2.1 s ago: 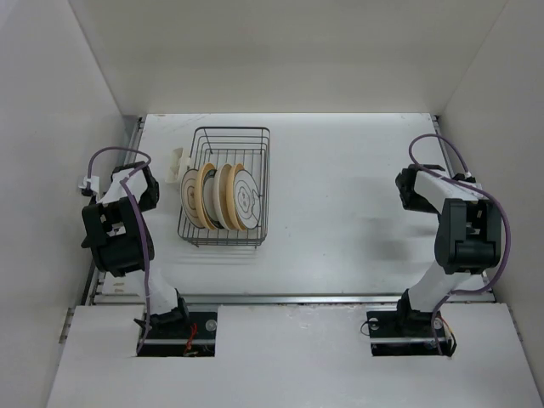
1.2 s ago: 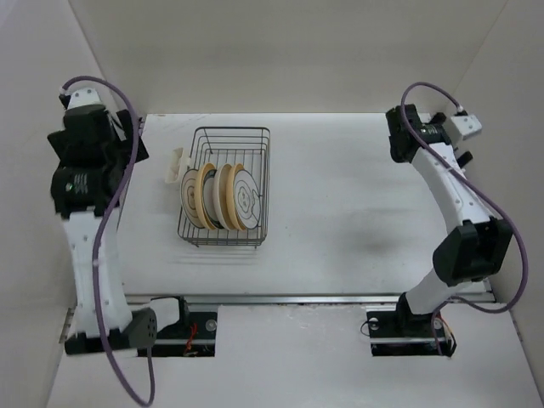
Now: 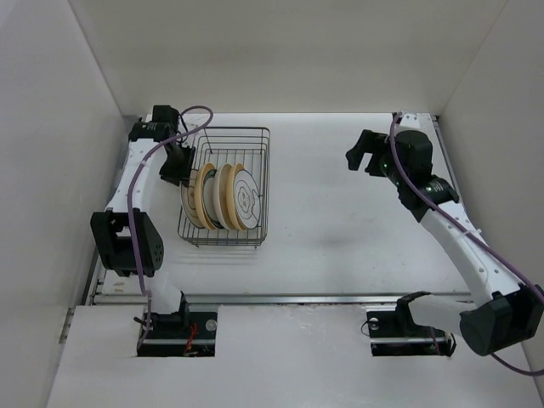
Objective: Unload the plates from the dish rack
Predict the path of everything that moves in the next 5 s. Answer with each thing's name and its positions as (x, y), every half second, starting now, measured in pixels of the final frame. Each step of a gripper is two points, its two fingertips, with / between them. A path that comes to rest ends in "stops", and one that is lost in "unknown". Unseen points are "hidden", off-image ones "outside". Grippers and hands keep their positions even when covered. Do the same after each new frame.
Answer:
white plate with thin dark rim: (193, 198) (189, 187) (172, 147) (205, 125) (251, 151) (252, 160) (334, 154) (349, 183) stops
yellow plate: (207, 196) (207, 196) (207, 196) (207, 196) (207, 196) (207, 196) (207, 196) (207, 196) (204, 196) (202, 189) (203, 158)
robot's left gripper: (180, 184)/(188, 185) (180, 173)/(182, 174) (156, 137)/(159, 137) (194, 111)/(197, 111) (232, 145)/(234, 145) (226, 148)/(236, 149) (189, 156)/(219, 160) (189, 165)/(208, 171) (196, 169)/(200, 171) (191, 159)/(195, 160) (183, 126)/(185, 128)
robot's right gripper: (349, 152)/(377, 156) (350, 154)/(379, 157) (318, 160)/(344, 158) (270, 158)/(288, 151) (267, 163)/(276, 160) (272, 162)/(272, 162) (346, 164)/(346, 165) (360, 193)/(360, 193) (356, 195)/(361, 203) (355, 184)/(372, 201) (350, 167)/(372, 181)

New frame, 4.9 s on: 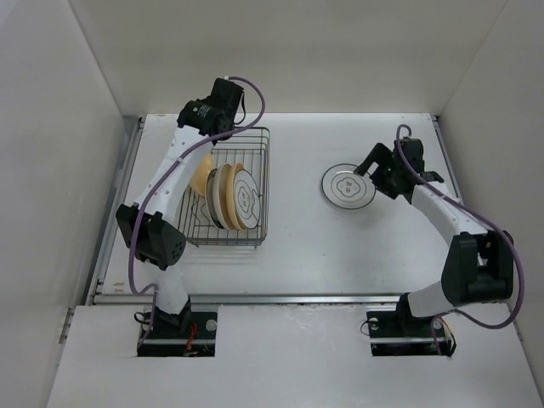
yellow plate: (202, 166) (206, 119) (254, 154) (274, 179) (309, 196) (309, 230) (311, 238) stops
white plate with green lettered rim: (216, 199) (216, 199) (214, 199) (214, 199) (214, 199) (214, 199) (216, 198) (210, 167) (198, 124) (267, 156) (271, 161)
robot's left gripper: (185, 136)/(188, 137) (174, 95)/(177, 96) (227, 129)/(230, 130) (240, 151)/(242, 151) (190, 144)/(222, 152) (193, 180)/(205, 184) (204, 190)/(208, 192) (200, 160)/(203, 161) (183, 121)/(186, 121) (246, 146)/(248, 146) (242, 151)/(263, 156)
robot's right gripper: (356, 171)/(376, 186) (320, 157)/(343, 163) (293, 154)/(313, 155) (290, 167)/(290, 167) (338, 195)/(338, 195) (339, 235)/(340, 235) (330, 227)/(347, 232) (330, 209)/(349, 213) (312, 183)/(334, 186) (288, 164)/(302, 164) (293, 168)/(293, 168)

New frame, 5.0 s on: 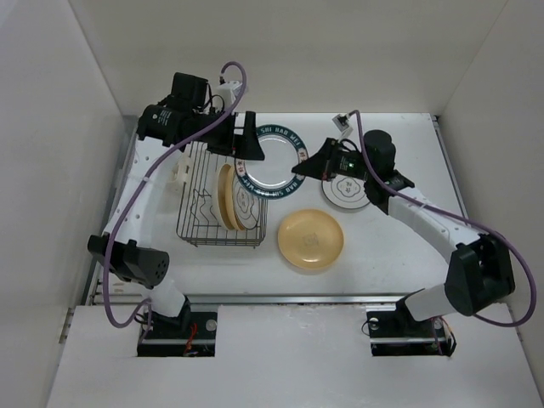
white plate with green lettered rim: (271, 161) (337, 155) (346, 178) (348, 188) stops
cream plate: (224, 196) (224, 196) (224, 196) (225, 196) (224, 196) (223, 196) (221, 196) (221, 164) (230, 120) (270, 158) (283, 172)
robot's left gripper: (239, 150)/(264, 156) (186, 146)/(222, 152) (184, 164)/(218, 173) (184, 169)/(217, 179) (185, 161)/(215, 168) (195, 170)/(219, 177) (211, 184)/(216, 186) (204, 148)/(208, 149) (201, 110)/(205, 111) (255, 150)/(258, 151) (242, 151)/(270, 162)
robot's right gripper: (294, 168)/(294, 168) (352, 167)/(352, 167) (358, 190)/(358, 191) (356, 192)/(374, 208) (359, 185)/(377, 200) (359, 188)/(377, 203) (359, 187)/(378, 202) (360, 188)/(378, 203) (337, 169)/(355, 174) (311, 168)/(325, 166) (306, 173)/(308, 173)

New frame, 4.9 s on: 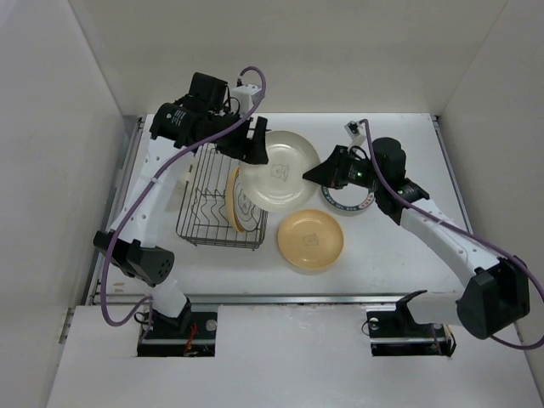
cream plate: (280, 171) (314, 183) (316, 233) (311, 239) (311, 239) (311, 239) (311, 239) (311, 239) (311, 239) (311, 239) hidden
yellow plate: (237, 198) (237, 198) (237, 198) (233, 197) (228, 193) (226, 166) (247, 127) (275, 159) (287, 169) (310, 221) (312, 237)
robot's left gripper: (249, 153)/(267, 160) (204, 150)/(238, 163) (211, 169)/(233, 180) (223, 175)/(226, 177) (220, 167)/(223, 169) (213, 135)/(216, 137) (211, 98)/(214, 99) (248, 137)/(250, 138) (251, 145)/(258, 148) (221, 152)/(252, 167) (218, 174)/(239, 189)
robot's right gripper: (304, 174)/(306, 174) (336, 192)/(338, 193) (335, 236)/(342, 238) (327, 235)/(349, 238) (320, 227)/(347, 229) (314, 214)/(341, 215) (291, 185)/(313, 186) (297, 160)/(316, 166) (312, 169)/(312, 169) (341, 218)/(342, 218) (338, 243)/(349, 248)

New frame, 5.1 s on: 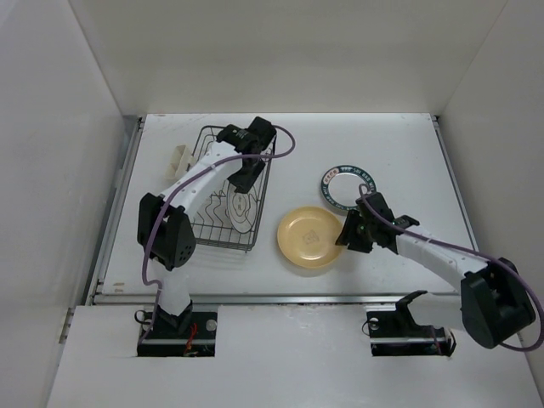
white plate with thin dark rim: (242, 202) (240, 195) (248, 179) (266, 167) (297, 164) (338, 154) (349, 170) (356, 187) (358, 192) stops
wire dish rack: (224, 188) (221, 188) (219, 188) (219, 188) (219, 188) (219, 188) (219, 188) (218, 187) (212, 183) stops
robot's left gripper: (219, 178)/(236, 189) (234, 182)/(236, 183) (229, 151)/(231, 152) (251, 148)/(253, 149) (259, 145)/(274, 152) (184, 132)/(217, 138) (164, 168)/(190, 173) (163, 169)/(186, 174) (174, 176)/(177, 177) (168, 177)/(174, 177) (146, 158)/(180, 159)
robot's right gripper: (336, 242)/(348, 247) (335, 234)/(346, 238) (320, 205)/(344, 209) (289, 185)/(302, 181) (299, 171)/(299, 171) (349, 167)/(349, 167) (360, 191)/(360, 192) (361, 188)/(371, 201) (362, 196)/(377, 208) (369, 201)/(391, 216) (425, 136)/(452, 157)

